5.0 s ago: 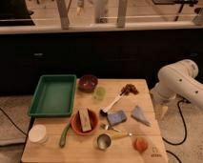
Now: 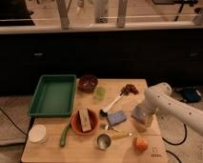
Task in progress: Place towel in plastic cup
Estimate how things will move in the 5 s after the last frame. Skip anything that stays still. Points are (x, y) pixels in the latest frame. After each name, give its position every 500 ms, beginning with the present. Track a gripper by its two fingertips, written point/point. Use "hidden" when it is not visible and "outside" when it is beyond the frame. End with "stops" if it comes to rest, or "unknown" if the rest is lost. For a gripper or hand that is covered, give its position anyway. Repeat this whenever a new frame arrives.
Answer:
blue-gray folded towel: (140, 116) (138, 114) (137, 112) (136, 110) (134, 109) (133, 107) (132, 105) (130, 103) (129, 101) (128, 99) (126, 98)
robot's right gripper: (147, 127)/(139, 108) (148, 127)/(140, 110) (147, 123)/(143, 114) (147, 118)/(146, 117) (147, 115)/(147, 114) (145, 112)/(144, 110) (142, 108)/(141, 106) (139, 106)/(137, 104) (137, 103)/(136, 102) (136, 102)/(135, 101) (135, 101)/(134, 100)

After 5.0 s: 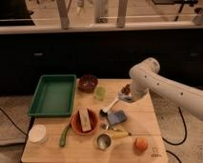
blue-gray folded towel: (126, 98) (126, 98) (125, 98) (125, 98) (124, 99) (123, 99) (123, 99) (122, 99) (122, 100) stops
robot's right gripper: (135, 101)/(134, 100) (134, 101)/(133, 99) (133, 101)/(132, 99) (133, 101)/(132, 100) (132, 101)/(131, 100) (132, 102)/(131, 100) (131, 102)/(131, 101) (131, 102)/(130, 101) (131, 103)/(130, 102) (130, 103)/(129, 102) (129, 103)/(128, 102)

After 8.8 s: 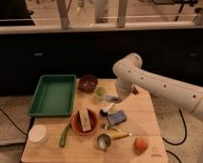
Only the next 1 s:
blue-gray folded towel: (113, 99) (110, 96) (106, 94)
robot's right gripper: (122, 101)/(121, 100) (119, 98)/(118, 97) (115, 94)/(114, 93)

